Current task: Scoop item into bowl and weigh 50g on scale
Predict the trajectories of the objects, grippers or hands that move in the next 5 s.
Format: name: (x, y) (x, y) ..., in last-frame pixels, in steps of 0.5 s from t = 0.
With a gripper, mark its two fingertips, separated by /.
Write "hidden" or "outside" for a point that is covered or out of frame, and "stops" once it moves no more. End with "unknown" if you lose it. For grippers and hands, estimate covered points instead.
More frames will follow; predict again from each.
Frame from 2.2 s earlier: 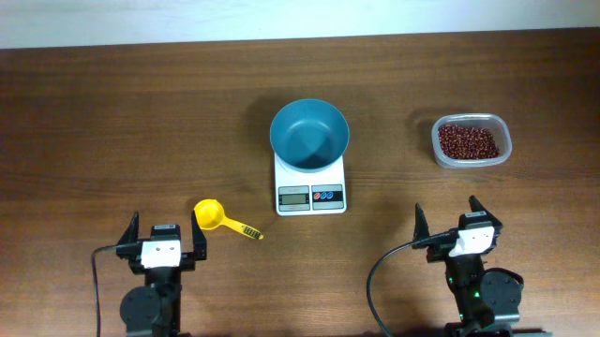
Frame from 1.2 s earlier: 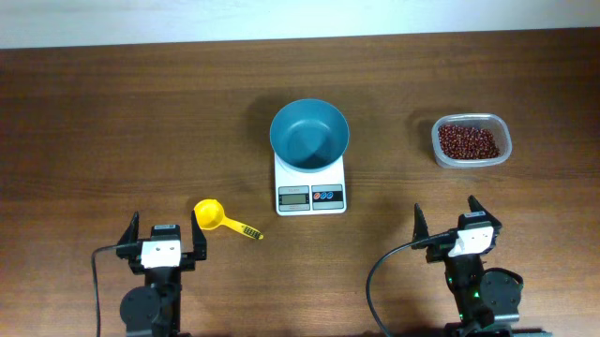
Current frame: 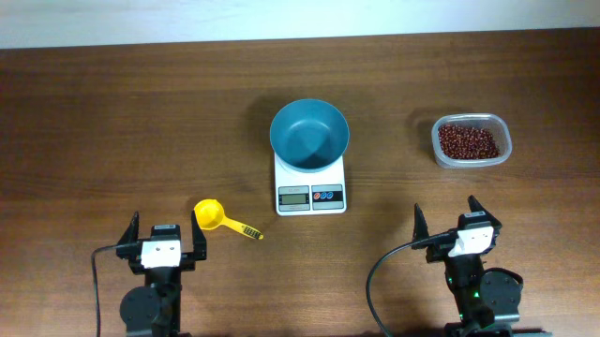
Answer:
robot's left gripper: (139, 215)/(192, 213) (139, 215)/(192, 213) (139, 215)/(192, 213) (138, 214)/(192, 212) (138, 214)/(192, 212) (136, 213)/(191, 211) (126, 206)/(185, 205) (143, 196)/(199, 202) (197, 206)/(239, 219) (167, 226)/(213, 212) (167, 235)/(204, 211)

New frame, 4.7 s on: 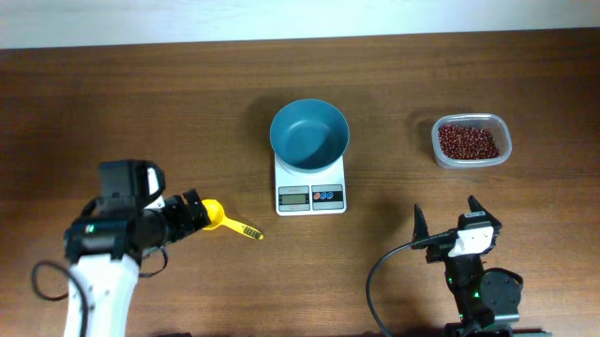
yellow measuring scoop: (225, 219) (225, 219) (225, 218) (219, 213) (215, 216) (221, 222) (231, 223) (231, 222) (232, 220) (232, 219) (239, 221)
robot's left gripper: (163, 234)/(206, 211) (176, 231)/(205, 210) (196, 226)/(215, 215) (201, 226)/(201, 226) (181, 227)/(181, 227) (188, 231)/(188, 230) (203, 231)/(203, 230) (203, 231)/(204, 231) (203, 229)/(204, 229) (204, 231)/(204, 231) (212, 232)/(212, 232)
robot's right gripper: (418, 205)/(468, 197) (418, 205)/(468, 197) (418, 205)/(468, 197) (418, 205)/(468, 197) (417, 205)/(467, 197) (362, 286)/(368, 253) (362, 285)/(365, 259) (365, 239)/(370, 224) (296, 226)/(313, 222) (261, 226)/(274, 221) (260, 223)/(268, 220)

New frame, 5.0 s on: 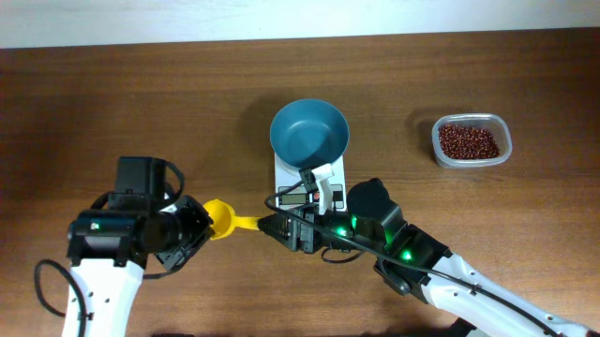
yellow measuring scoop: (239, 221) (248, 220) (248, 220) (252, 220) (256, 219) (260, 219) (259, 227) (258, 224) stops
robot's left gripper: (212, 232)/(212, 232) (220, 228)/(221, 228) (220, 227)/(221, 227) (222, 226)/(222, 226) (226, 222)/(226, 222) stops

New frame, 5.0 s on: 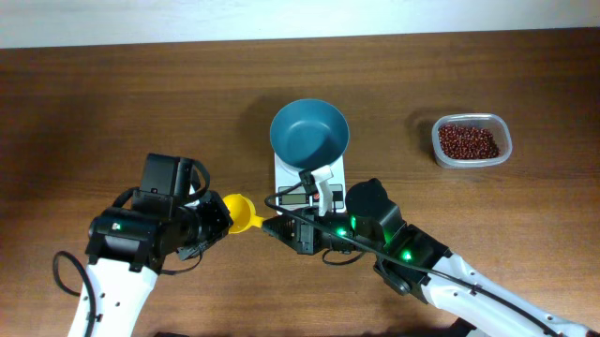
yellow measuring scoop: (257, 220) (256, 219) (260, 212) (269, 198) (327, 193) (382, 205) (433, 222) (455, 211) (464, 199) (460, 187) (458, 179)
robot's left gripper: (229, 223)/(229, 223) (229, 222)/(229, 222) (228, 223)/(228, 223) (214, 214)/(240, 194) (161, 236)/(203, 208) (151, 274)/(197, 243) (167, 263)/(209, 233) (221, 217)/(236, 209) (302, 203)/(302, 203) (310, 204)/(310, 204) (318, 198)/(318, 198)
robot's right gripper: (264, 225)/(266, 225) (265, 223)/(265, 223) (264, 223)/(265, 223) (278, 199)/(278, 199) (330, 203)/(331, 203) (392, 215)/(392, 215) (437, 235)/(437, 235) (458, 227)/(458, 227) (466, 210)/(466, 210) (460, 195)/(461, 195) (453, 185)/(453, 185)

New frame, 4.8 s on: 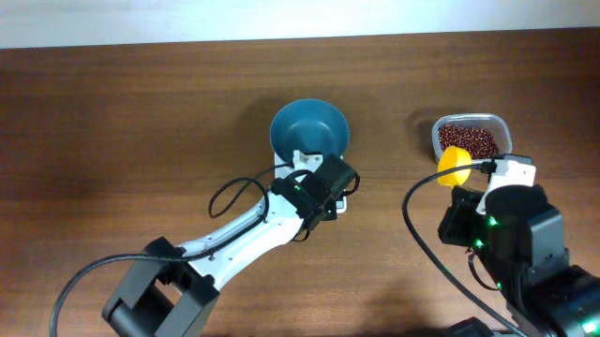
yellow measuring scoop: (458, 180) (457, 178) (456, 176) (455, 174) (455, 174) (455, 173) (455, 171) (457, 168) (457, 168) (460, 172) (458, 162)
robot's left gripper: (315, 200)/(315, 200) (320, 198)/(320, 198) (320, 194)/(320, 194) (321, 191)/(321, 191) (322, 191)/(322, 191) (321, 194)/(321, 194) (321, 194)/(321, 194) (322, 193)/(322, 193) (305, 211)/(305, 211) (231, 189)/(250, 186) (122, 181)/(169, 149)
robot's right gripper: (456, 190)/(456, 190) (453, 185)/(453, 186) (453, 185)/(453, 185) (453, 184)/(453, 184) (453, 184)/(453, 184) (453, 184)/(453, 184) (453, 183)/(453, 183) (456, 179)/(456, 179) (455, 179)/(456, 180) (458, 195)/(458, 195) (457, 168)/(457, 168)

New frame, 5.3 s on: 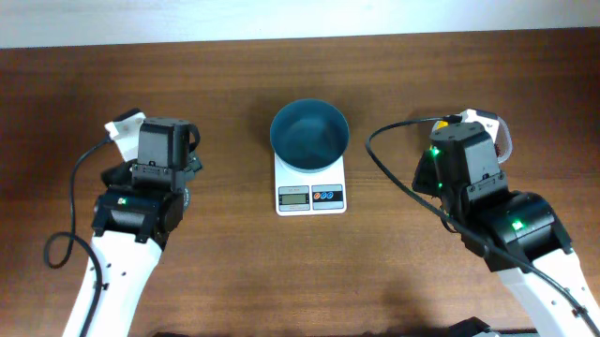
yellow measuring scoop: (446, 142) (476, 143) (495, 142) (498, 134) (500, 128) stops
robot's left gripper: (126, 172)/(173, 147) (254, 172)/(256, 173) (311, 193)/(311, 193) (312, 197)/(312, 197) (319, 189)/(319, 189) (319, 191)/(319, 191) (321, 192)/(321, 192) (322, 194)/(322, 194) (323, 193)/(323, 193) (309, 186)/(309, 186) (206, 155)/(217, 154)
robot's right gripper: (441, 156)/(442, 156) (497, 150)/(497, 150) (495, 148)/(495, 148) (497, 138)/(497, 138) (497, 134)/(497, 135) (497, 134)/(498, 134) (497, 134)/(497, 134) (497, 134)/(497, 134) (497, 134)/(497, 134) (497, 134)/(498, 134) (489, 137)/(489, 137)

